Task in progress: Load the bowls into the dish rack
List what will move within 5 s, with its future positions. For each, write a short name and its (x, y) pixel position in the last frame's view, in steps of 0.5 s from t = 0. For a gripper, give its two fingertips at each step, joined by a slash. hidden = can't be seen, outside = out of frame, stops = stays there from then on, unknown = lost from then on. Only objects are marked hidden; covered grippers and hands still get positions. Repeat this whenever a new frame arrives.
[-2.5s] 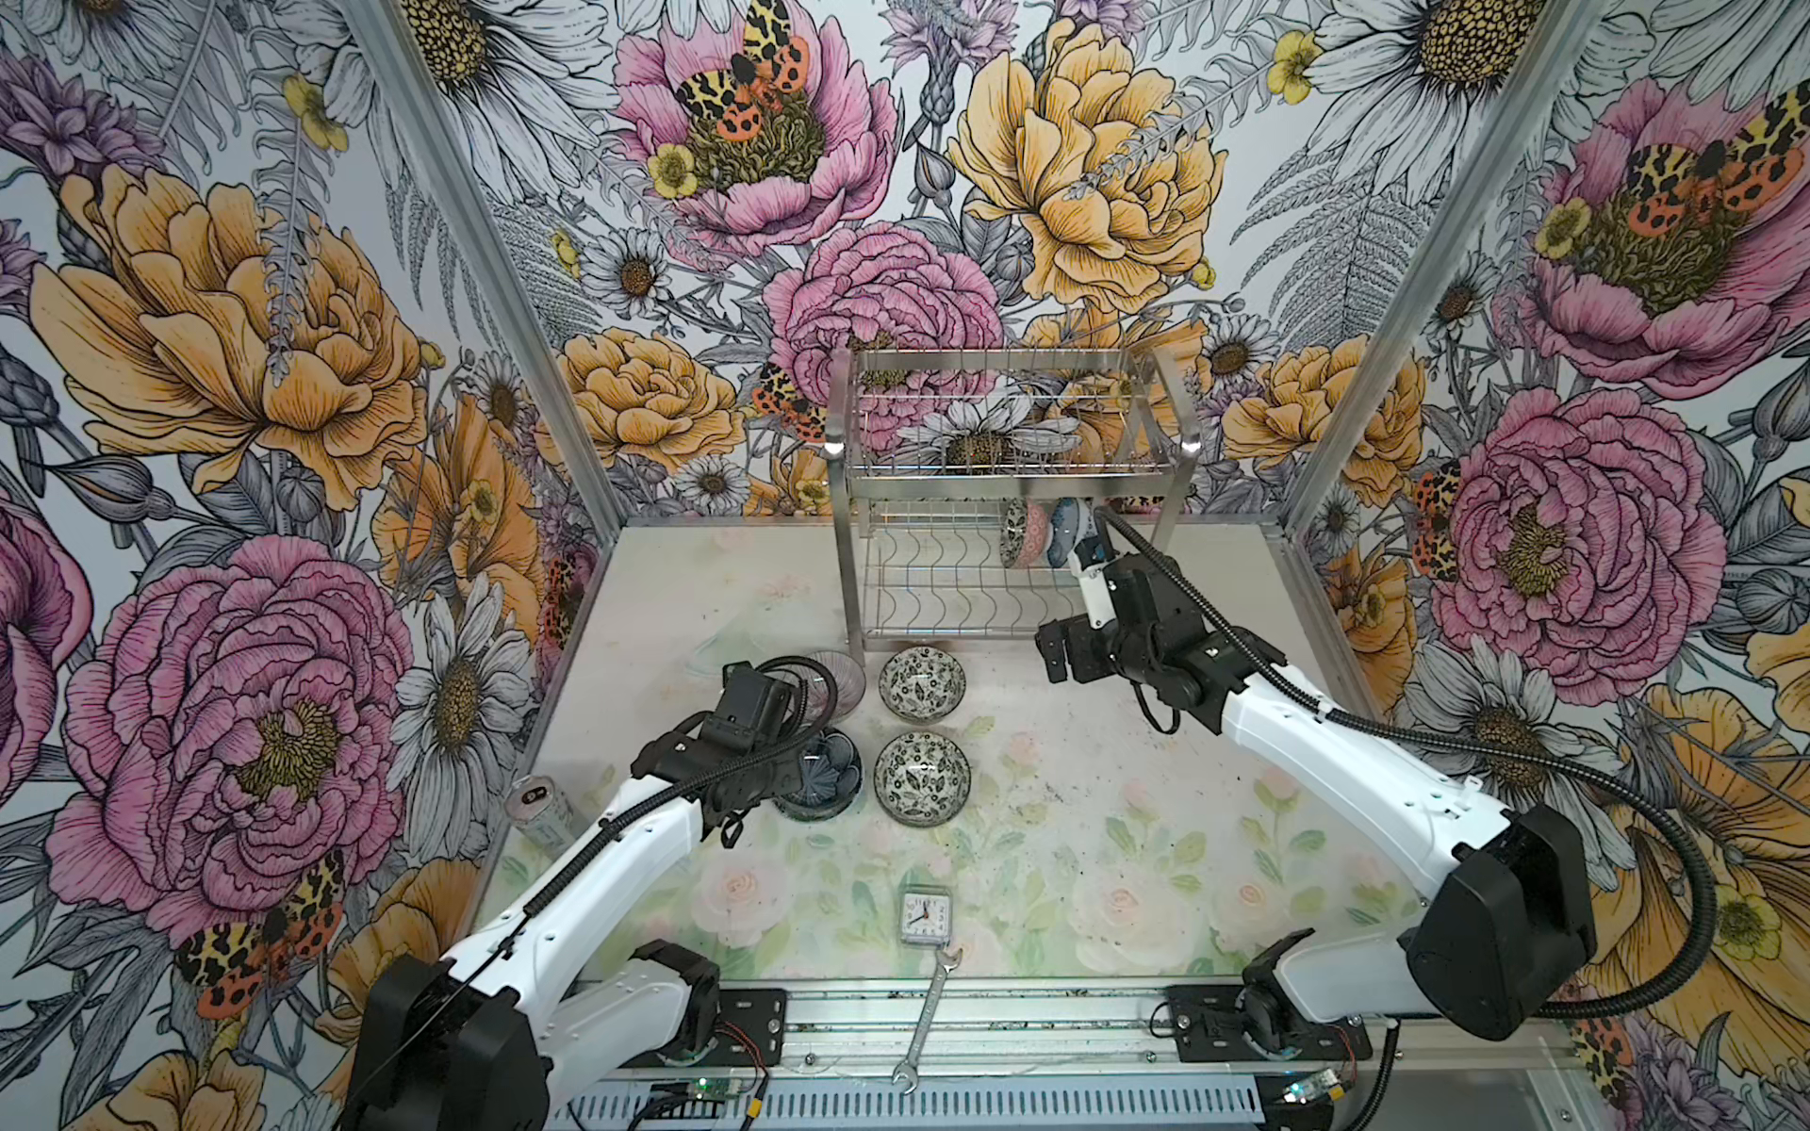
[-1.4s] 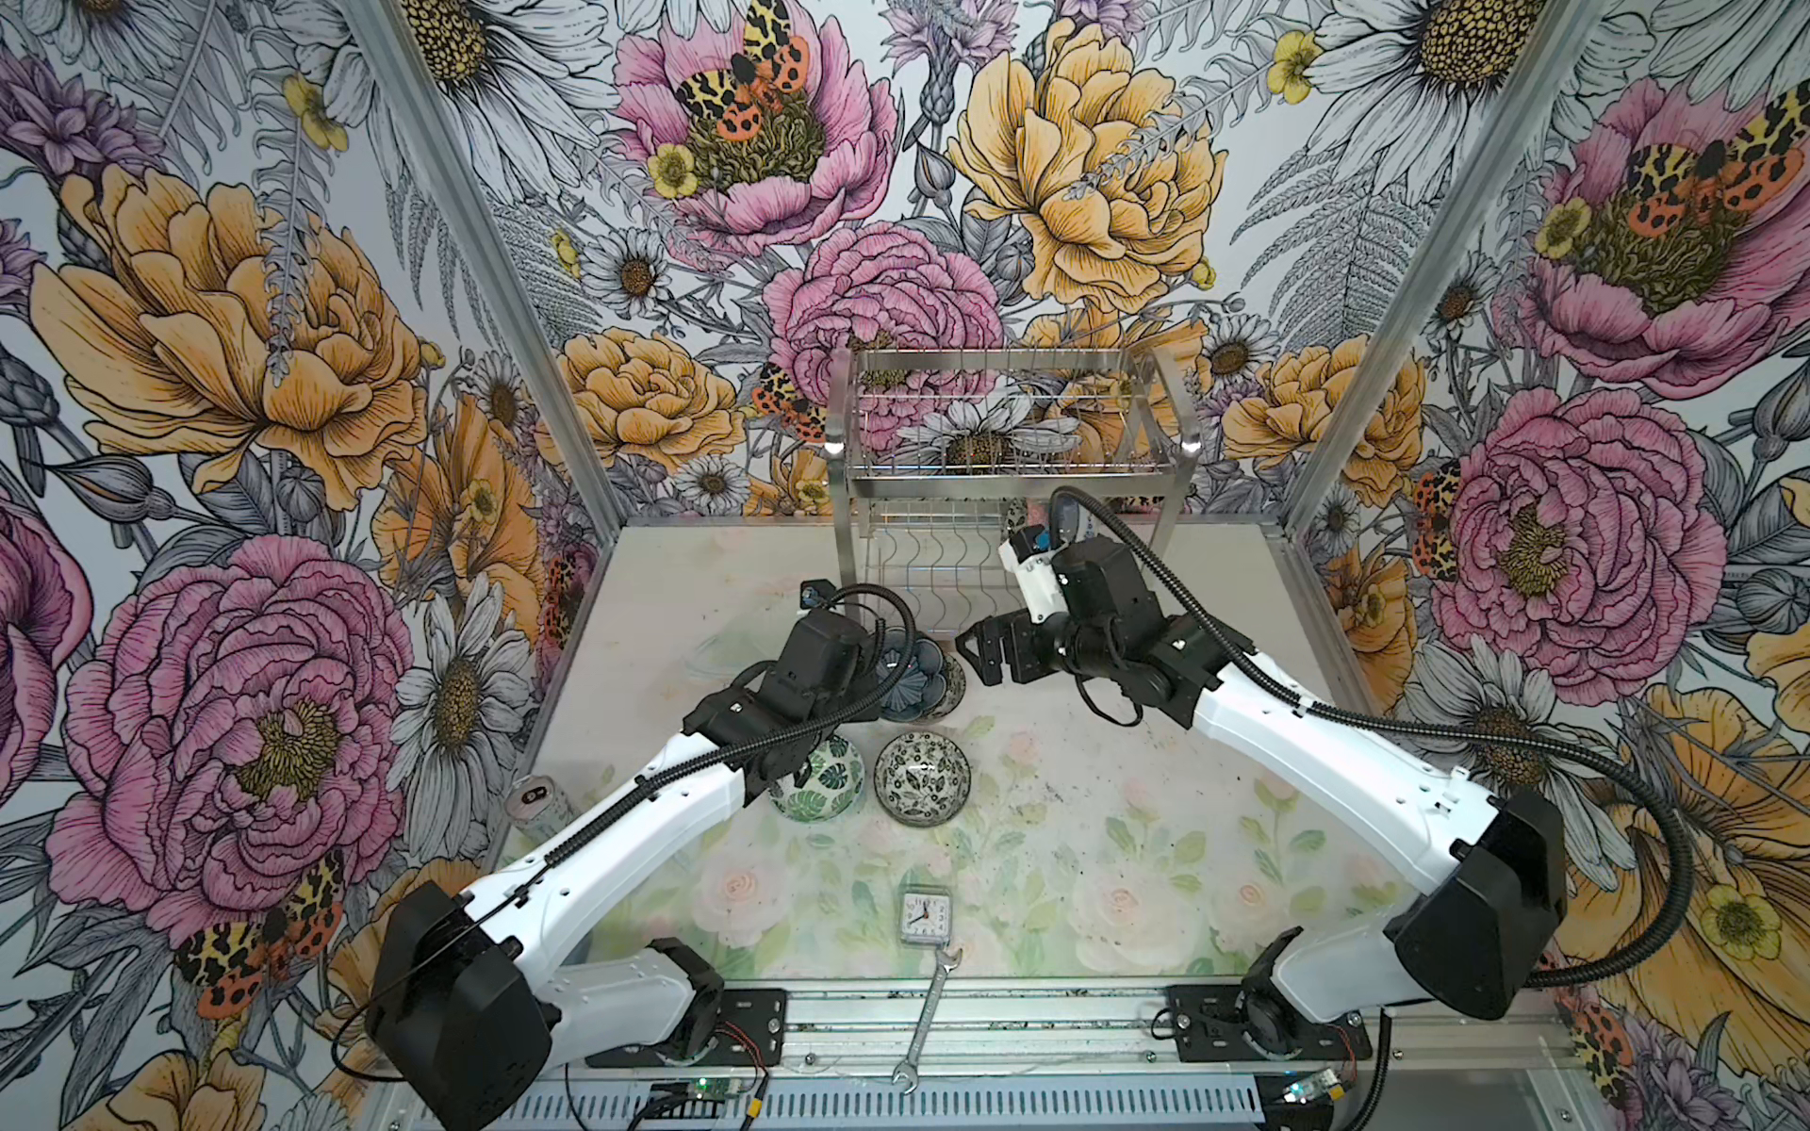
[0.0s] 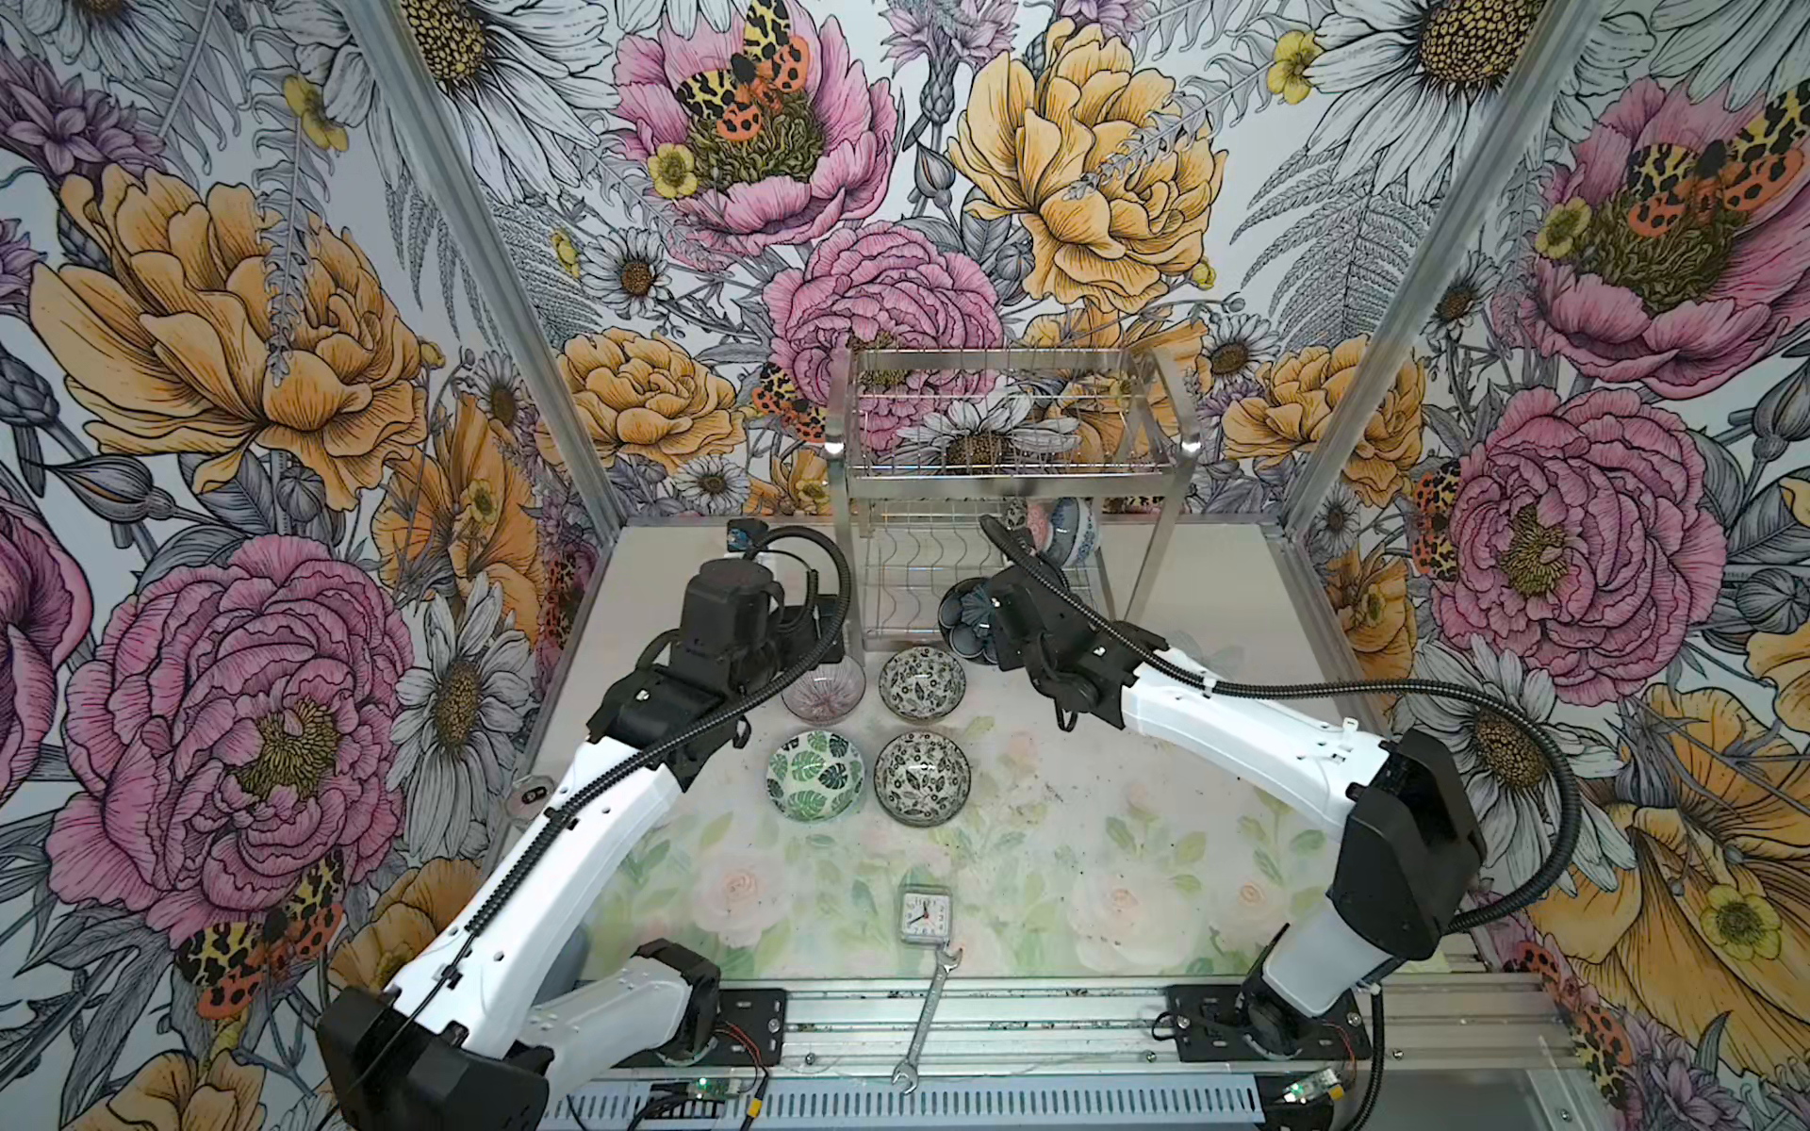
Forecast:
dark blue patterned bowl: (976, 619) (998, 588) (975, 543) (976, 530) stops
left gripper: (837, 608)/(837, 653) (781, 625)/(781, 673) (772, 633)/(772, 683) stops
right gripper: (984, 614)/(993, 633) (1015, 580)/(1029, 597) (980, 529)/(992, 549) (978, 516)/(989, 535) (995, 512)/(1004, 532) (994, 512)/(1003, 532) (990, 512)/(1001, 532) (990, 512)/(1001, 532) (986, 512)/(999, 532) (977, 513)/(993, 532) (964, 517)/(987, 534)

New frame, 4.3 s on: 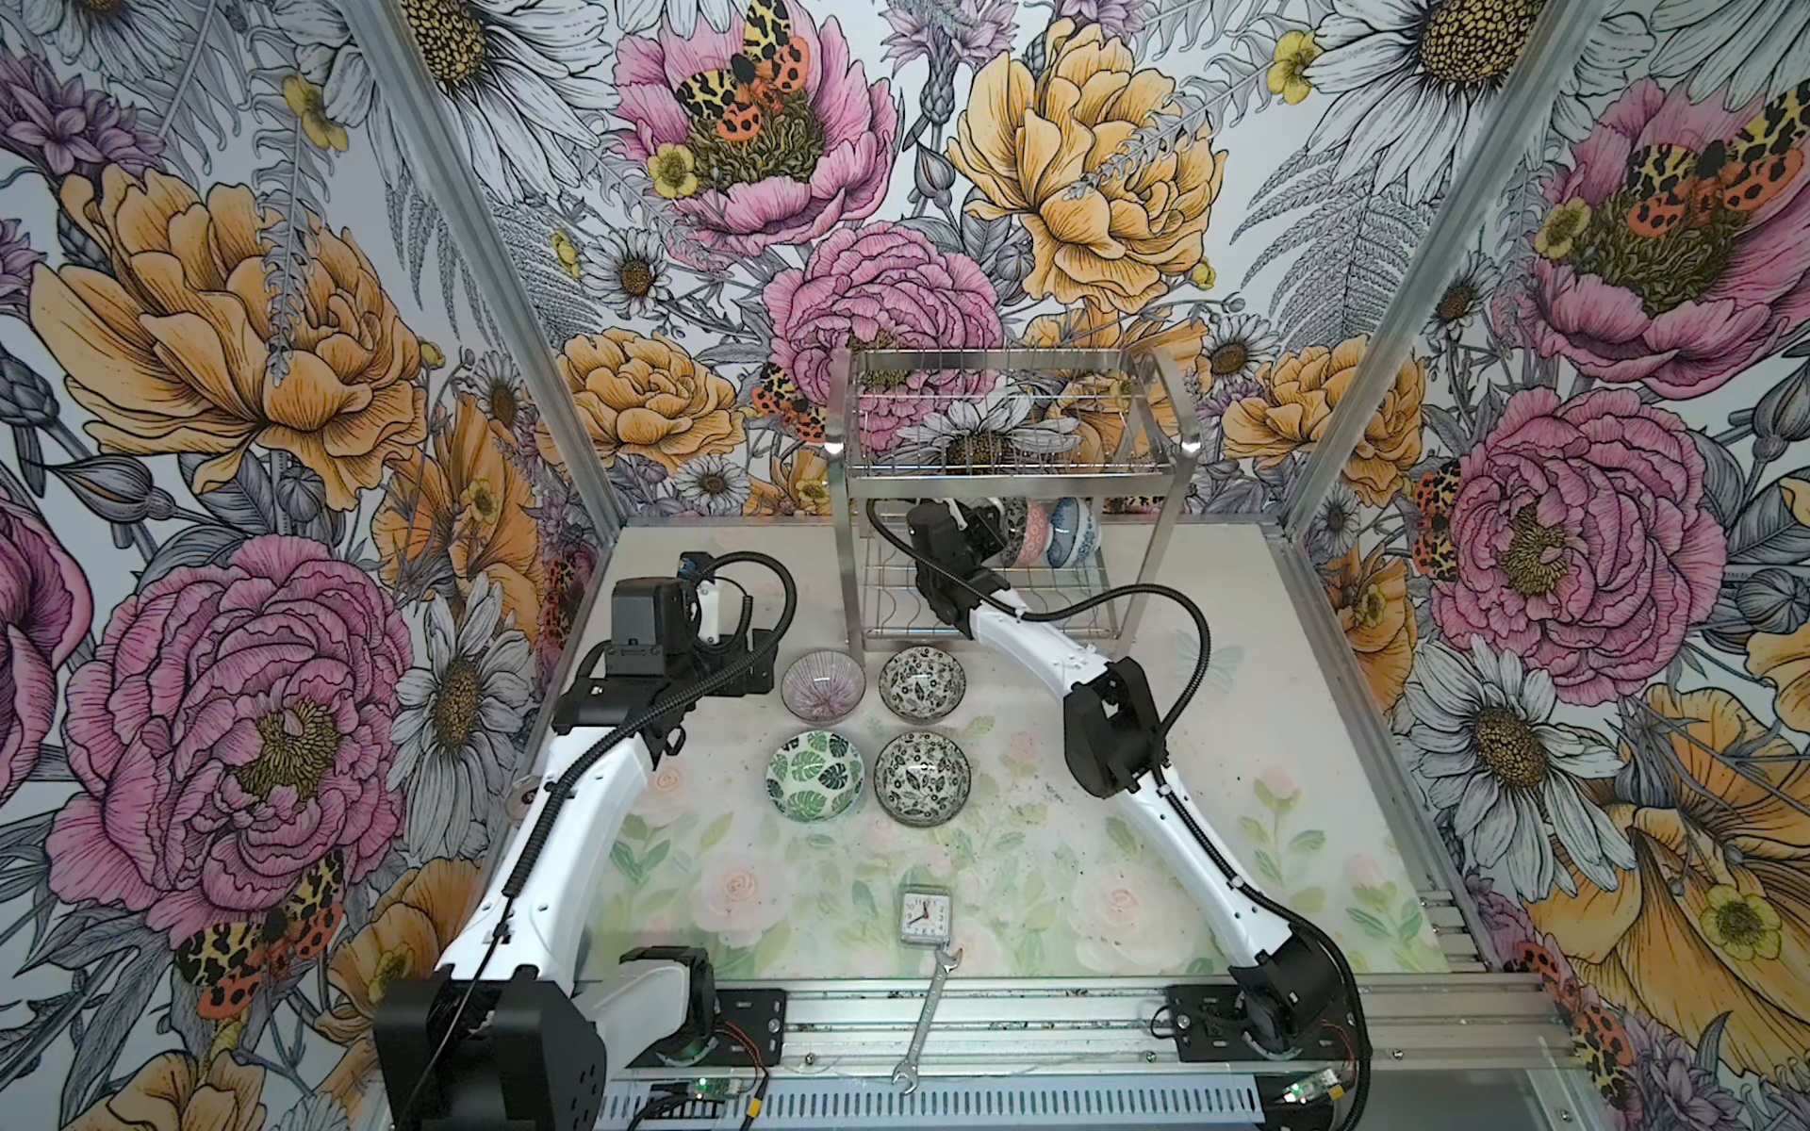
black floral bowl with pink exterior: (922, 778) (922, 778) (922, 778) (922, 778) (922, 778) (922, 778) (922, 778) (922, 778) (925, 772) (927, 759) (922, 721)
left gripper: (769, 636)/(769, 687) (769, 636)/(769, 687) (769, 638)/(769, 689) (769, 647)/(769, 697) (773, 657)/(773, 705) (807, 663)/(805, 711) (892, 712)/(882, 758) (915, 751)/(897, 780) (912, 762)/(895, 782) (906, 759)/(892, 773) (898, 722)/(885, 737)
right gripper: (981, 512)/(995, 532) (969, 516)/(989, 534) (963, 517)/(987, 534) (968, 511)/(997, 529) (990, 528)/(1024, 551) (1027, 575)/(1066, 600) (1015, 610)/(1034, 656) (1014, 625)/(1028, 676) stops

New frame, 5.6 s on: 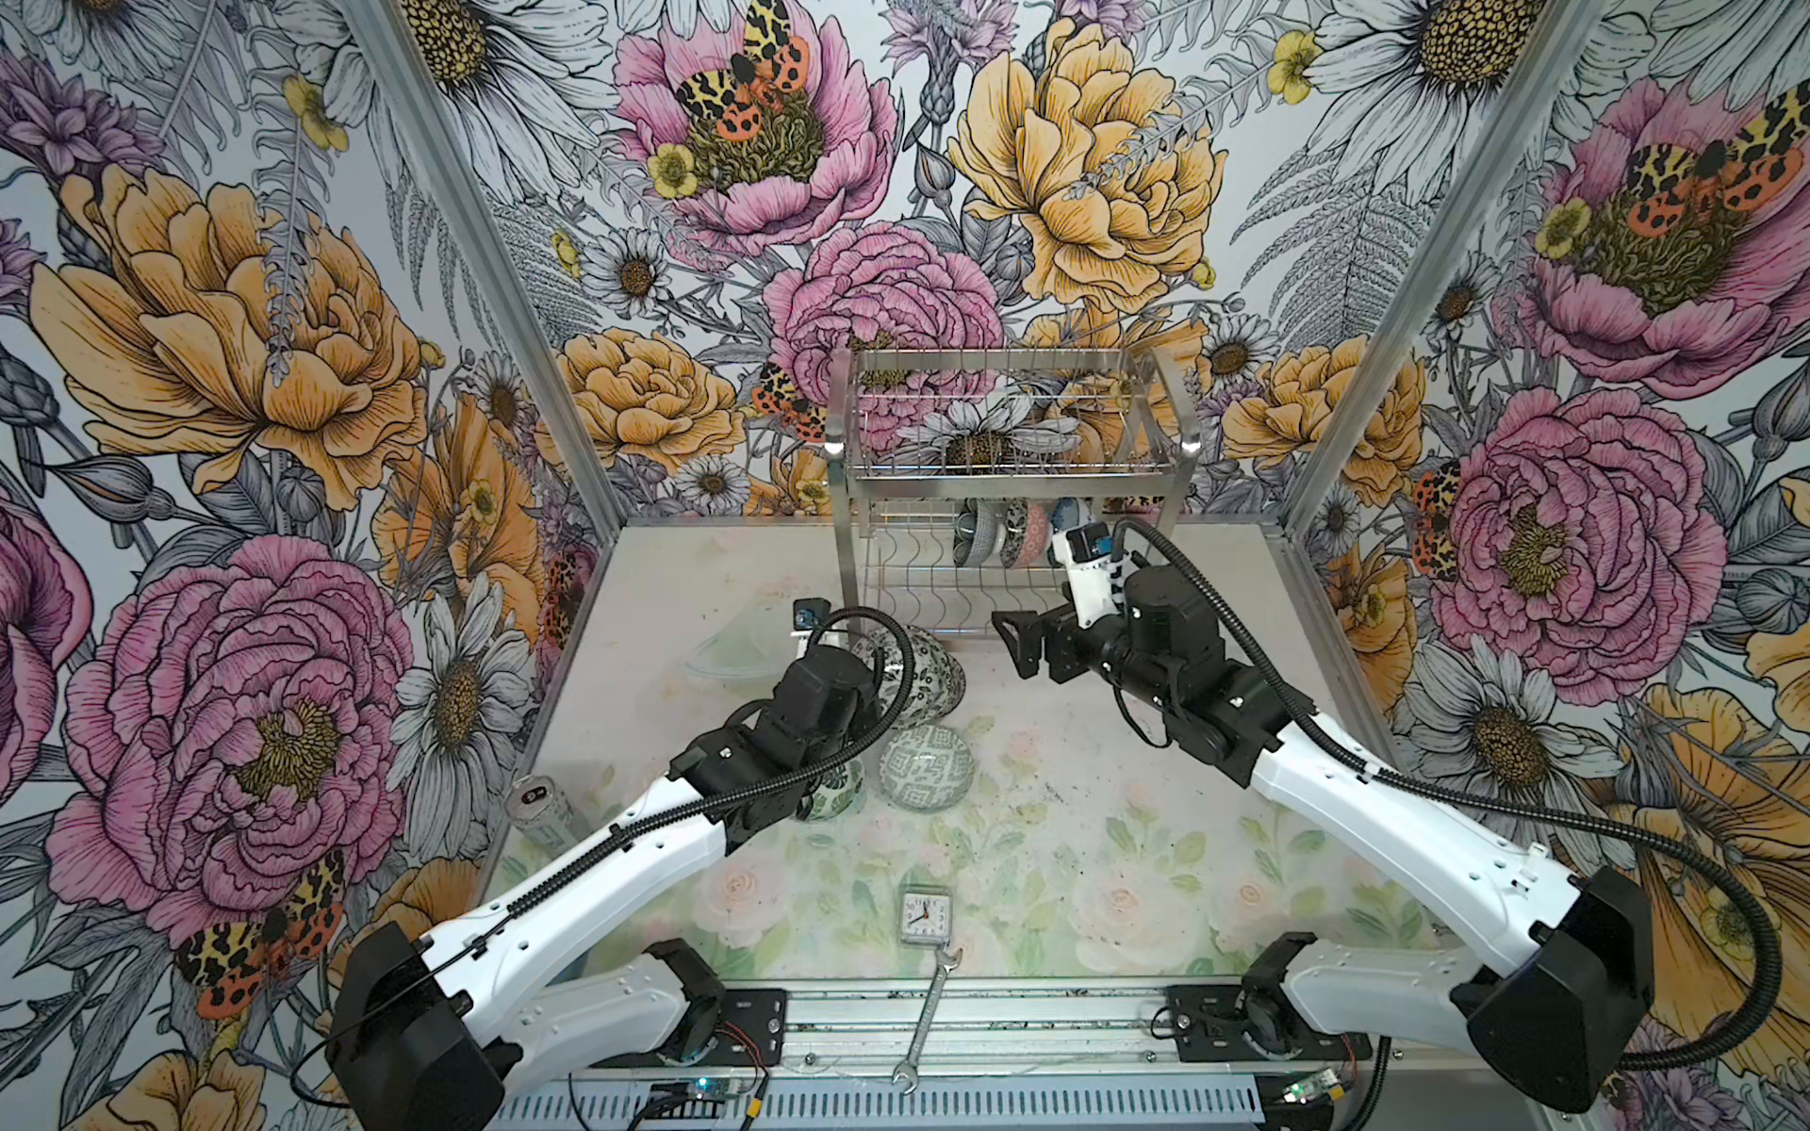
black floral bowl with pink exterior: (916, 676) (914, 639) (936, 622) (939, 622) (931, 608) (926, 582) (933, 548) (938, 532) stops
left gripper: (888, 679)/(877, 693) (896, 642)/(885, 659) (916, 633)/(908, 656) (826, 597)/(823, 645) (795, 656)/(792, 707) (788, 647)/(783, 702) stops
right gripper: (993, 619)/(1021, 676) (947, 625)/(970, 673) (961, 622)/(973, 656) (967, 619)/(976, 642) (947, 591)/(959, 611) (943, 565)/(956, 585) (944, 536)/(959, 556) (952, 518)/(963, 538) stops

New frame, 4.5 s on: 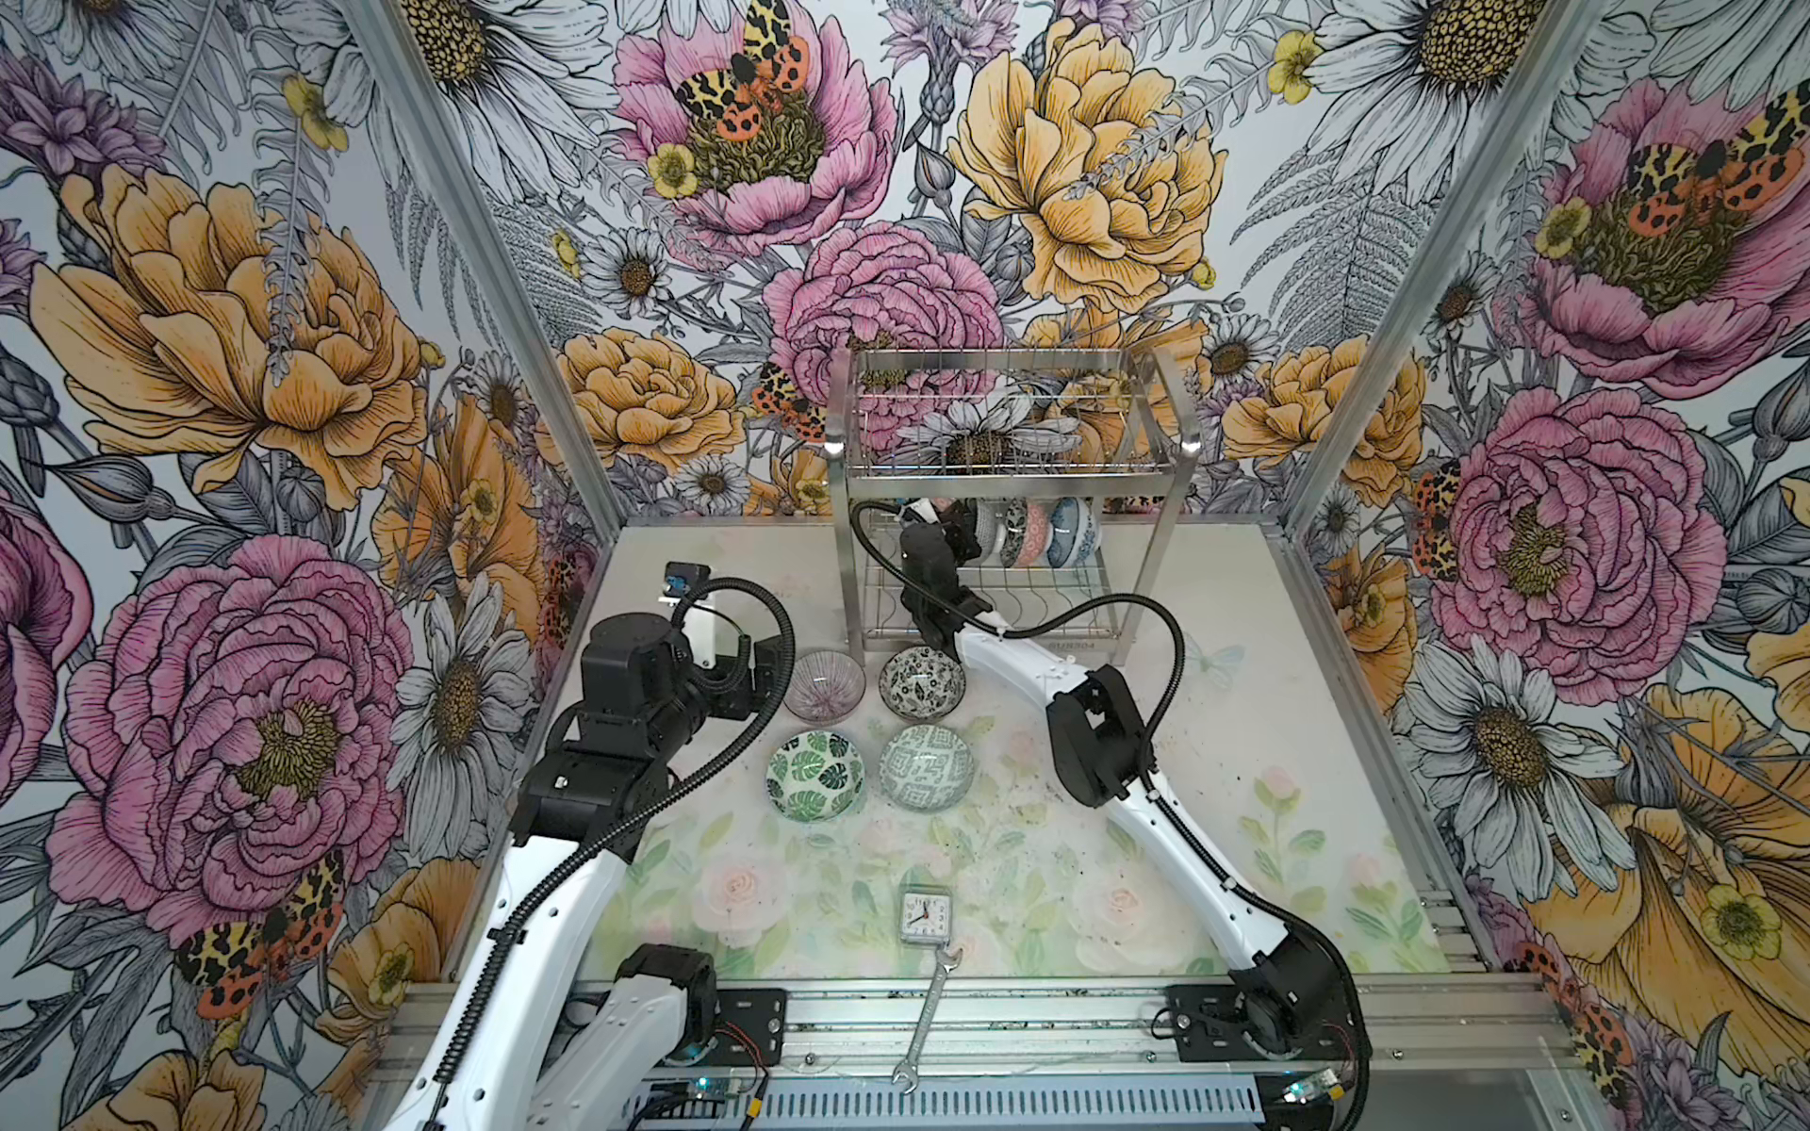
left gripper: (778, 650)/(772, 707) (778, 650)/(772, 707) (778, 650)/(772, 707) (778, 650)/(772, 707) (776, 650)/(770, 707) (775, 650)/(769, 707) (777, 653)/(772, 712) (787, 662)/(781, 719) (794, 671)/(788, 720) (800, 678)/(794, 718) (807, 686)/(797, 716)
right gripper: (959, 512)/(970, 532) (960, 512)/(971, 532) (957, 512)/(968, 532) (947, 512)/(960, 532) (940, 512)/(958, 532) (936, 512)/(967, 529) (945, 509)/(979, 529) (984, 529)/(1022, 551) (993, 559)/(1021, 592) (993, 589)/(1008, 636) (1023, 610)/(1030, 660)

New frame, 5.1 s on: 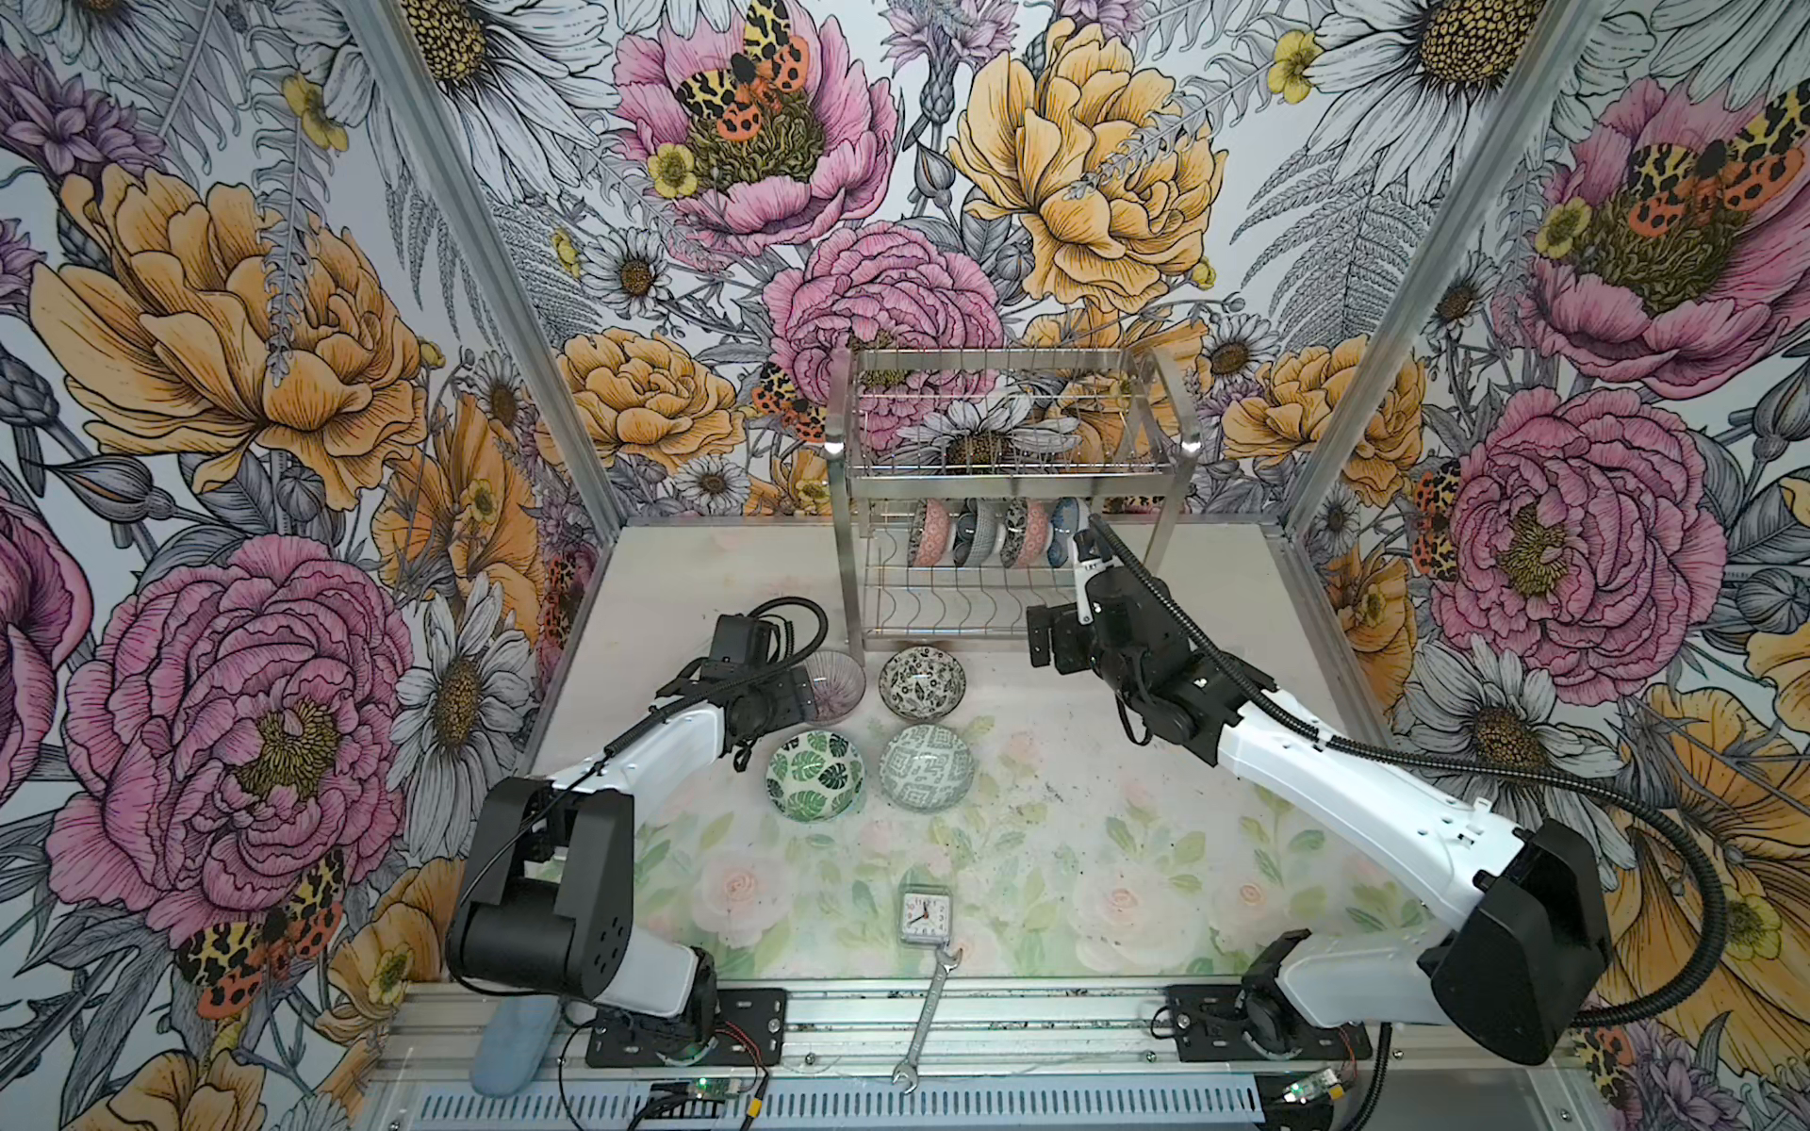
pale purple striped bowl: (823, 684) (823, 684) (818, 682) (809, 667) (864, 649) (941, 638) (975, 632) (983, 631) (987, 631) (995, 627) (1009, 623)
left gripper: (809, 687)/(797, 715) (807, 690)/(796, 711) (799, 687)/(790, 706) (788, 673)/(779, 691) (839, 656)/(830, 673) (913, 643)/(904, 660) (945, 635)/(937, 652) (951, 632)/(943, 652) (953, 628)/(947, 656) (953, 617)/(947, 654) (942, 603)/(937, 649)
right gripper: (1029, 614)/(1035, 664) (1020, 618)/(1027, 668) (1018, 611)/(1025, 662) (1024, 608)/(1032, 659) (1021, 609)/(1034, 662) (1000, 619)/(1016, 671) (987, 624)/(1000, 670) (999, 619)/(1009, 658) (1007, 619)/(1013, 650) (1018, 621)/(1023, 649) (1032, 621)/(1038, 646)

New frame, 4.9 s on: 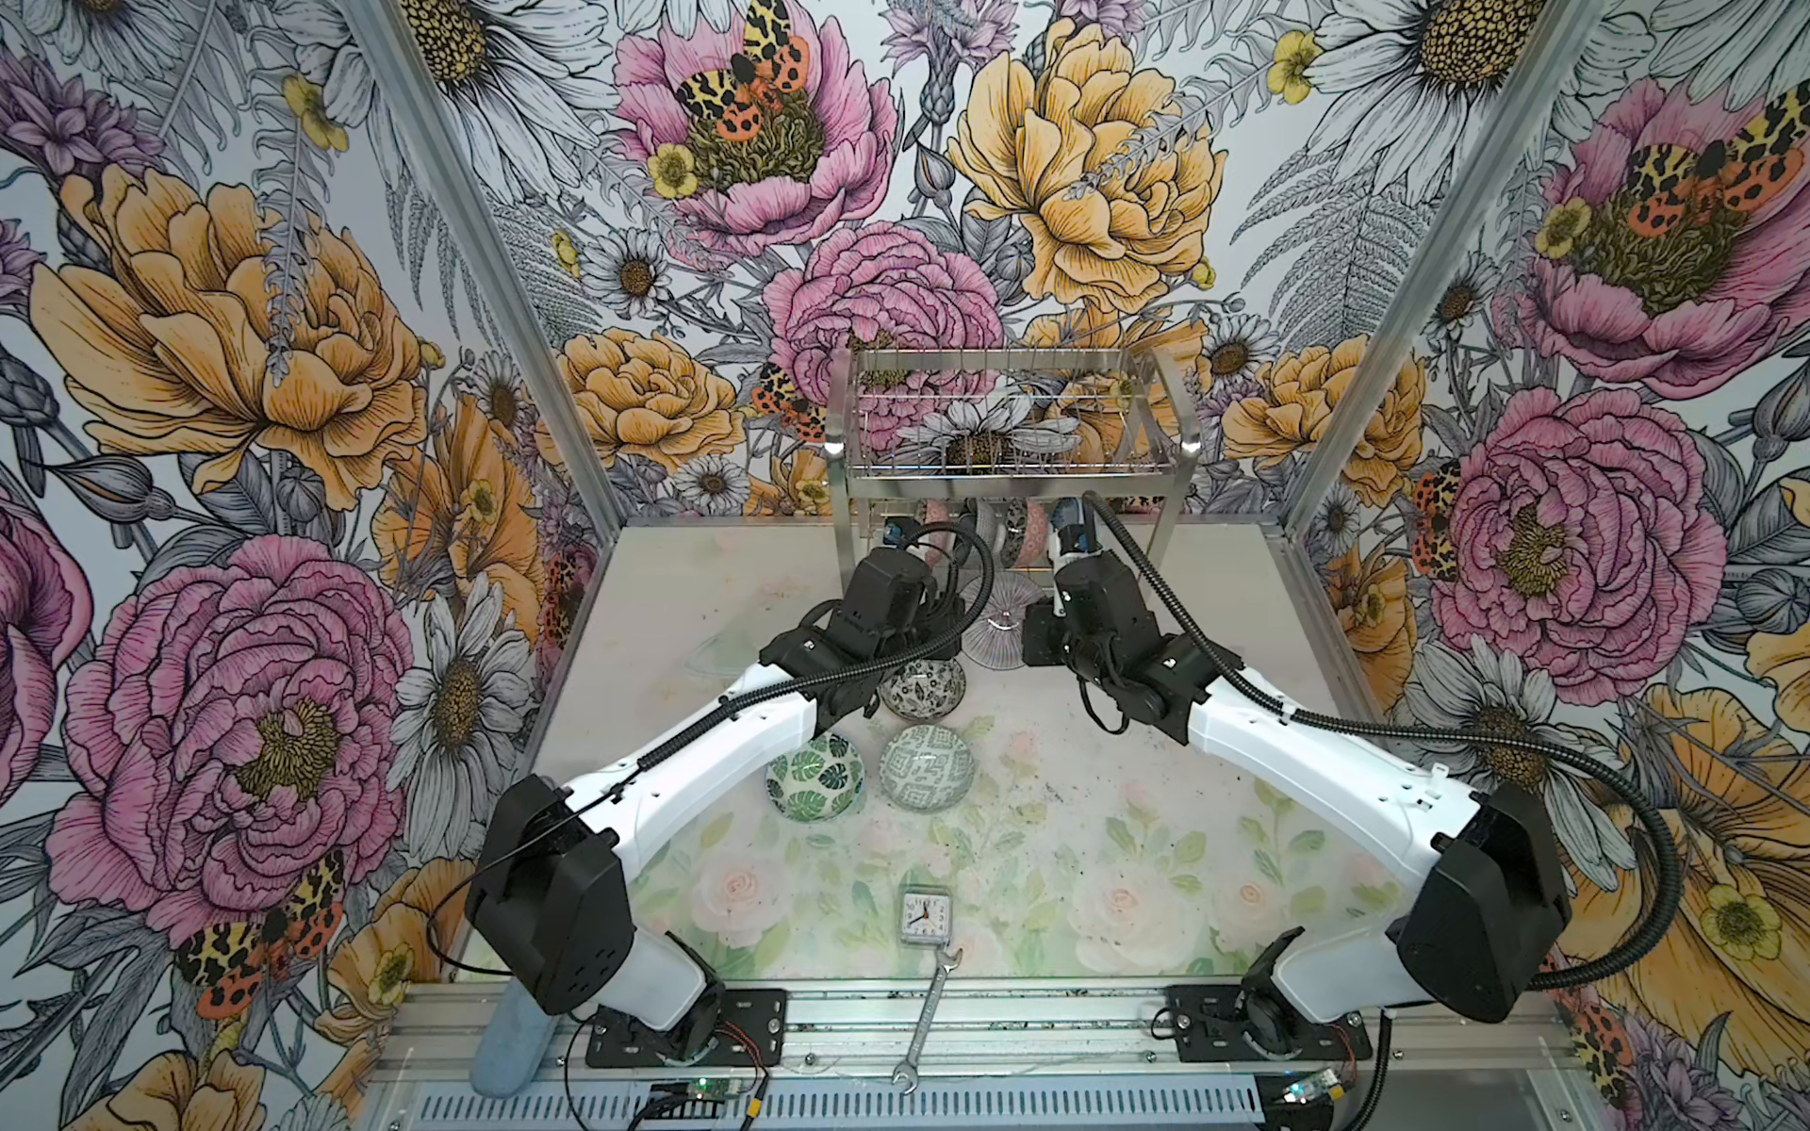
pale purple striped bowl: (1001, 625) (1038, 616) (1059, 600) (1057, 589) (1078, 580) (1083, 580) (1085, 584) (1086, 588) hidden hidden (1086, 588)
left gripper: (953, 608)/(947, 653) (895, 591)/(892, 640) (843, 603)/(841, 654) (846, 608)/(843, 659) (846, 608)/(843, 659) (846, 608)/(843, 659) (846, 608)/(843, 659) (846, 608)/(843, 659) (845, 620)/(842, 670) (843, 661)/(841, 709) (857, 681)/(854, 727)
right gripper: (1027, 622)/(1032, 647) (1054, 613)/(1061, 635) (1071, 586)/(1082, 606) (1060, 575)/(1071, 594) (1081, 565)/(1093, 585) (1086, 563)/(1097, 582) (1084, 566)/(1102, 586) (1085, 563)/(1110, 585) (1094, 547)/(1128, 580) (1093, 573)/(1123, 618) (1041, 616)/(1055, 670)

